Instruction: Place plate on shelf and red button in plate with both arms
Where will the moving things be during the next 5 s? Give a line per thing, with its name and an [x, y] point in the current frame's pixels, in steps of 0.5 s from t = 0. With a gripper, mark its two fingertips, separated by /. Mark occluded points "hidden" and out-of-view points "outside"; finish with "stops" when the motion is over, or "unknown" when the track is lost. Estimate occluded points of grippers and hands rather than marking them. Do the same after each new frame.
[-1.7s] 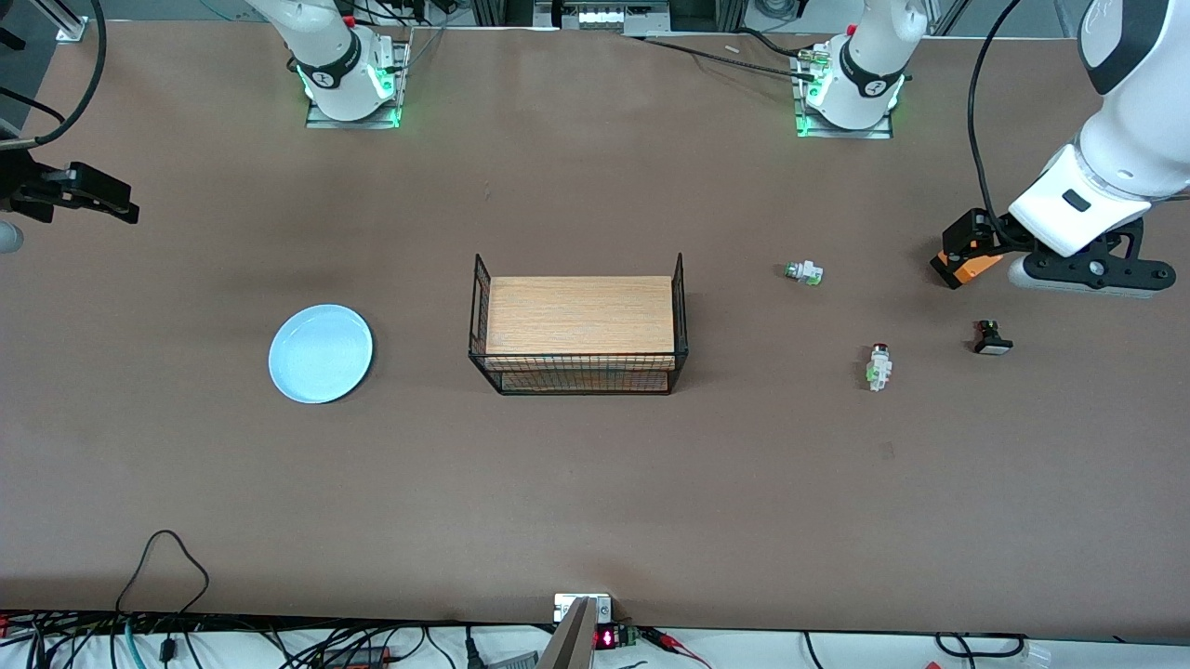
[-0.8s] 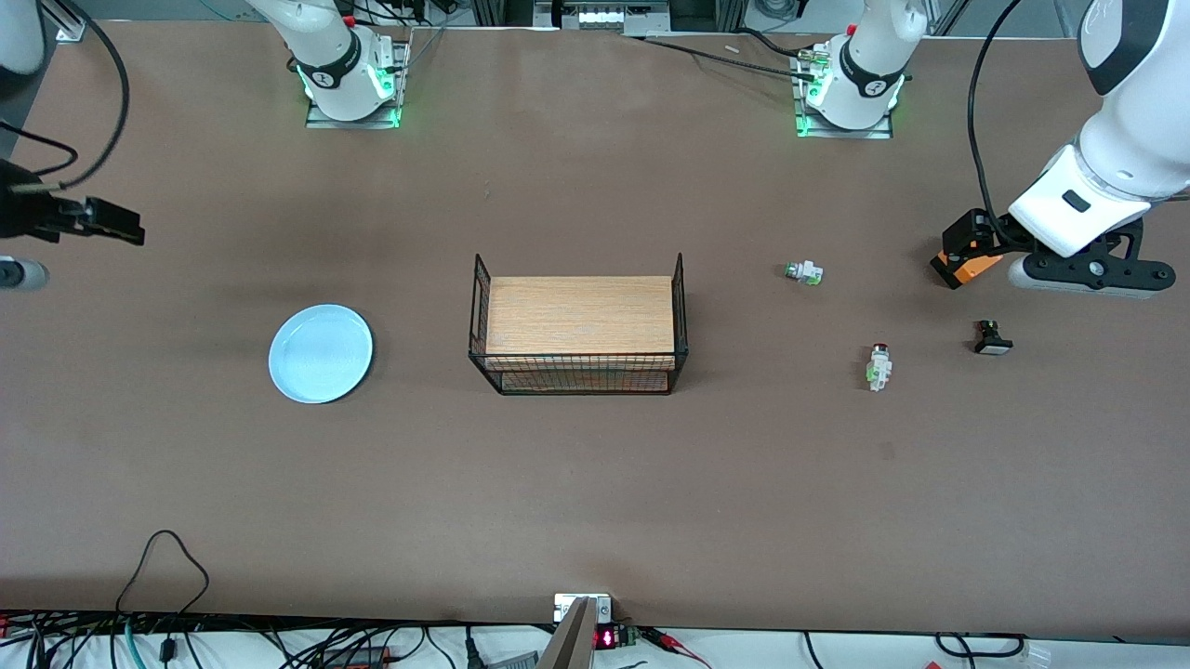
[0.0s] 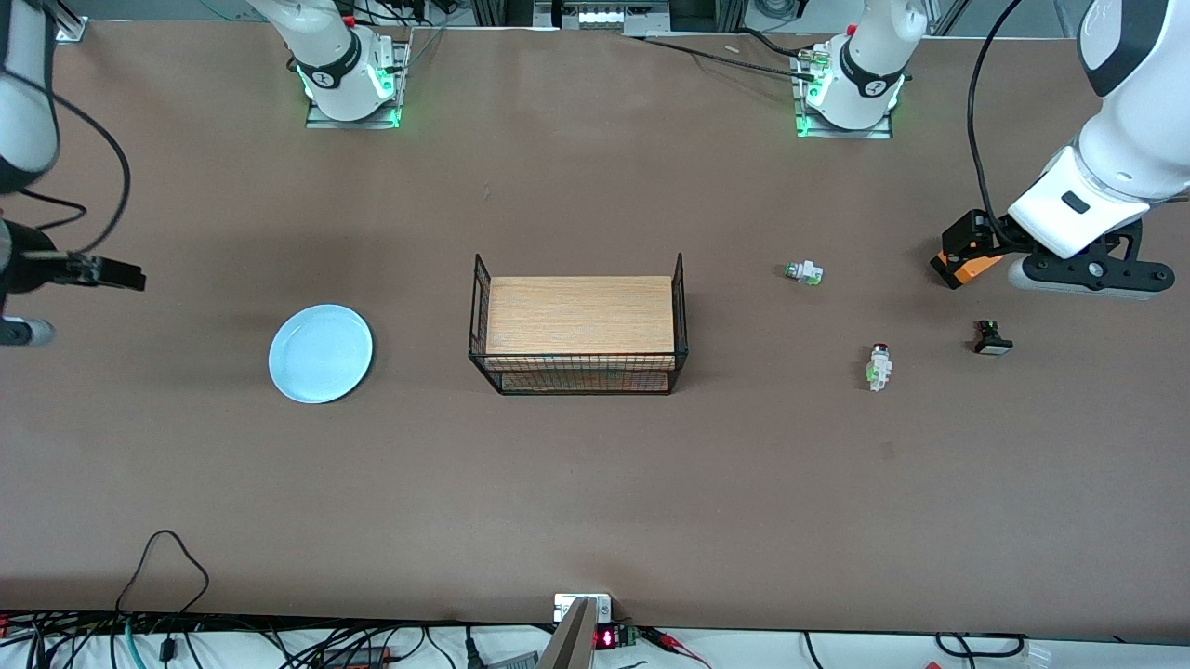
light blue plate: [320, 353] [320, 353] [320, 353] [320, 353] [320, 353] [319, 354] [319, 357] [316, 354] [303, 327] [314, 299] [351, 273]
robot's right gripper: [70, 278]/[141, 284] [173, 318]/[226, 323] [206, 335]/[255, 340] [226, 358]/[273, 358] [238, 366]/[281, 364] [254, 370]/[286, 368] [272, 363]/[276, 362] [267, 358]/[269, 358] [240, 318]/[241, 318] [246, 286]/[247, 286] [281, 241]/[283, 242]

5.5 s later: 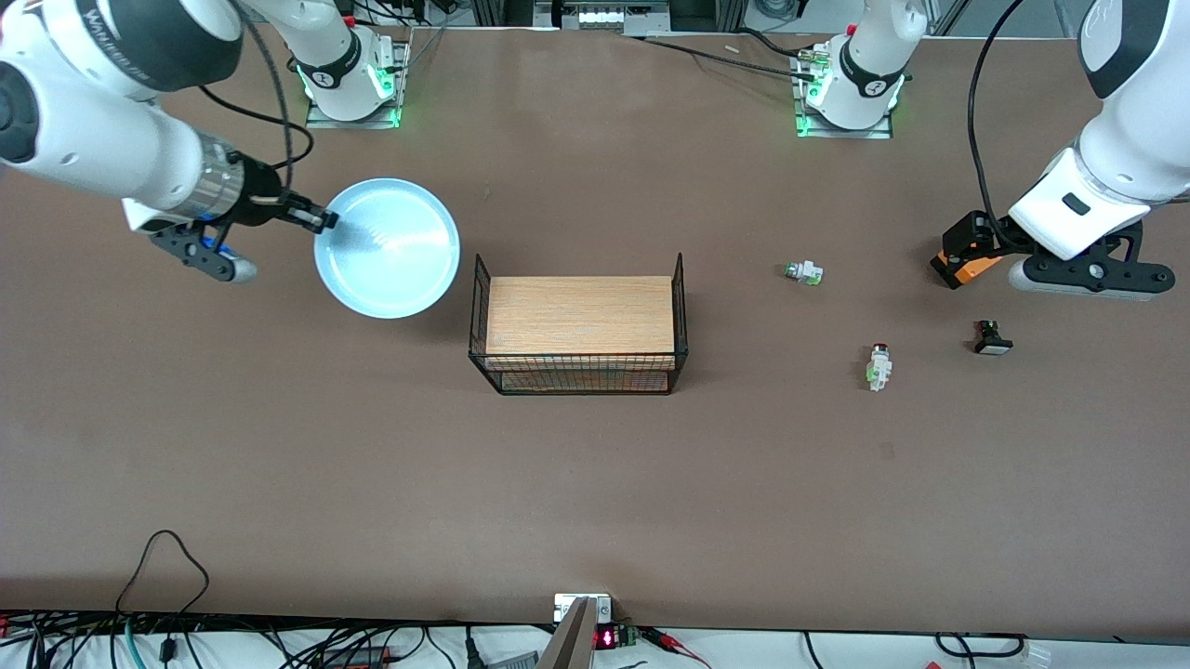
light blue plate: [387, 247] [428, 234] [477, 213] [530, 225] [575, 258] [580, 279] [582, 298] [584, 308] stops
robot's right gripper: [331, 219]/[333, 220] [377, 202]/[378, 203] [418, 174]/[420, 175] [483, 185]/[485, 186] [529, 225]/[531, 225] [540, 249]/[541, 250] [539, 267]/[540, 268] [528, 267]/[548, 279] [513, 247]/[555, 280] [405, 234]/[460, 260] [229, 255]/[300, 255]

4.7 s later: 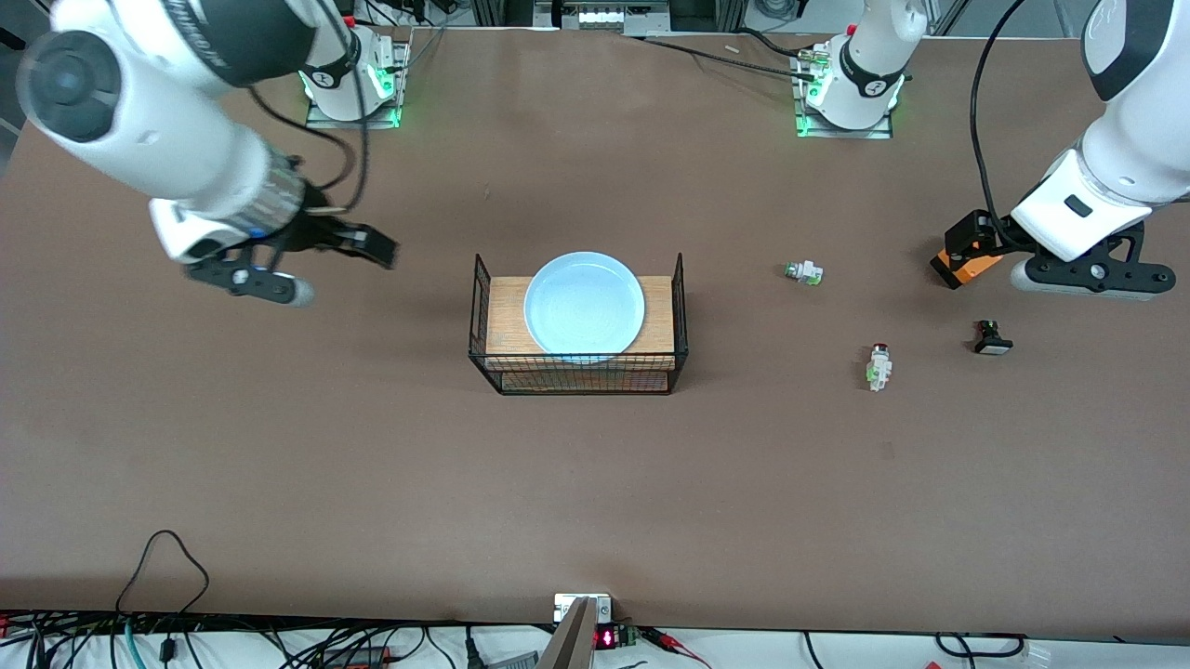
red button with white body: [878, 366] [878, 366] [878, 366] [878, 366] hidden [874, 368] [877, 373] [892, 349] [808, 293] hidden hidden
robot's left gripper: [953, 265]/[1029, 271] [963, 269]/[1036, 273] [925, 313]/[987, 315] [871, 364]/[924, 368] [844, 367]/[891, 372] [859, 370]/[877, 372] [862, 374]/[880, 375] [878, 351]/[898, 354] [797, 299]/[820, 301] [675, 256]/[699, 259] [605, 280]/[626, 283]
robot's right gripper: [332, 245]/[392, 262] [143, 253]/[218, 247] [100, 238]/[177, 230] [78, 237]/[157, 231] [47, 225]/[132, 219] [47, 211]/[130, 208] [63, 212]/[141, 210] [85, 226]/[161, 223] [81, 248]/[157, 245] stops

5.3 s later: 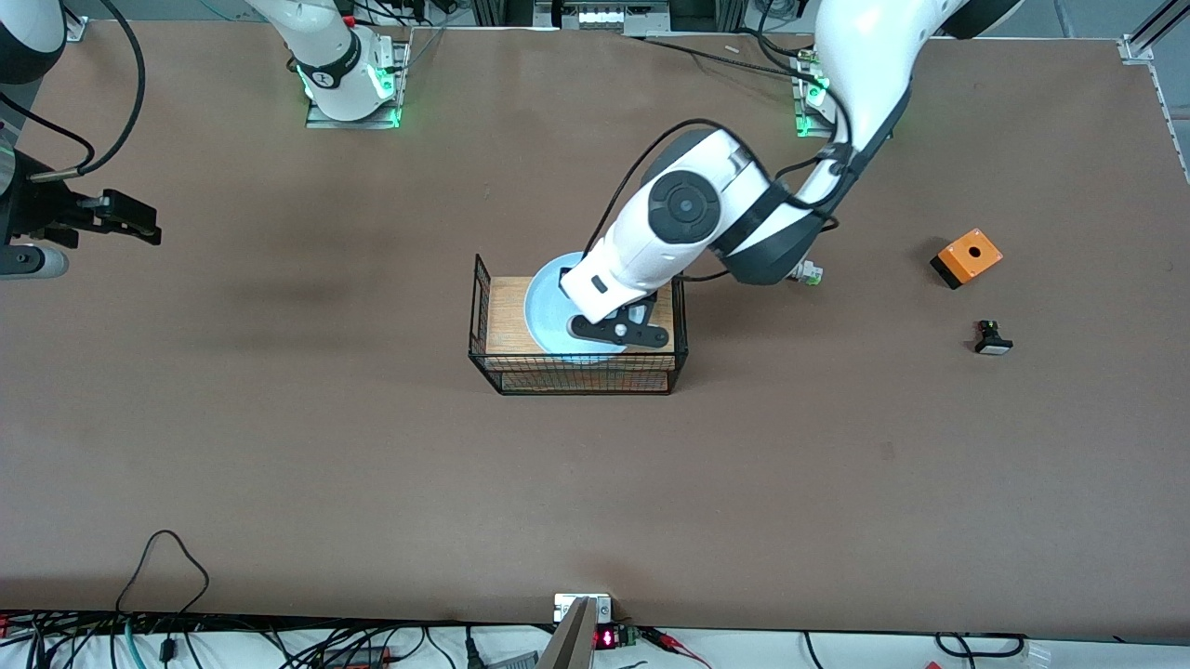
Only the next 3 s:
robot's left gripper: [582, 299]/[603, 303] [576, 307]/[607, 312] [604, 302]/[664, 308] [764, 292]/[833, 289] [907, 300]/[981, 306] [953, 266]/[1025, 272] [951, 256]/[1023, 261]

